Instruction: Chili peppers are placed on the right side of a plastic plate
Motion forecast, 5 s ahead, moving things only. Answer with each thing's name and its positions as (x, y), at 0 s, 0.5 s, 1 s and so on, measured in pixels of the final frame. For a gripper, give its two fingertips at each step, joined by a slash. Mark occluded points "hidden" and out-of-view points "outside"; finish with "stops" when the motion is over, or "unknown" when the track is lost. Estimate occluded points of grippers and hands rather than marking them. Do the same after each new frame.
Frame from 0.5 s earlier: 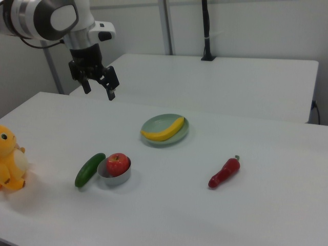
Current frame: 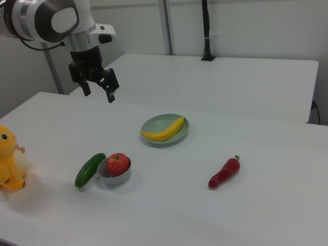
red chili pepper: (225, 172) (225, 172) (225, 172) (225, 172) (225, 172) (225, 172) (225, 171) (222, 163) (219, 155) (197, 137) (196, 135)
gripper: (112, 101)/(90, 95) (112, 102)/(90, 96) (129, 103)/(107, 98) (182, 107)/(158, 102) (212, 135)/(190, 129) (231, 163)/(209, 154) (234, 172)/(213, 162) (230, 175)/(220, 171) (225, 159)/(217, 156) (203, 136)/(195, 136) (208, 136)/(199, 137)

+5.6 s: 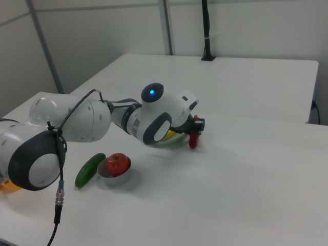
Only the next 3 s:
gripper: (200, 133)/(192, 134) (208, 129)/(187, 132) (209, 110)/(187, 112) (169, 104)/(147, 97) (116, 101)/(96, 90) (85, 97)/(65, 87) (105, 98)/(83, 94)

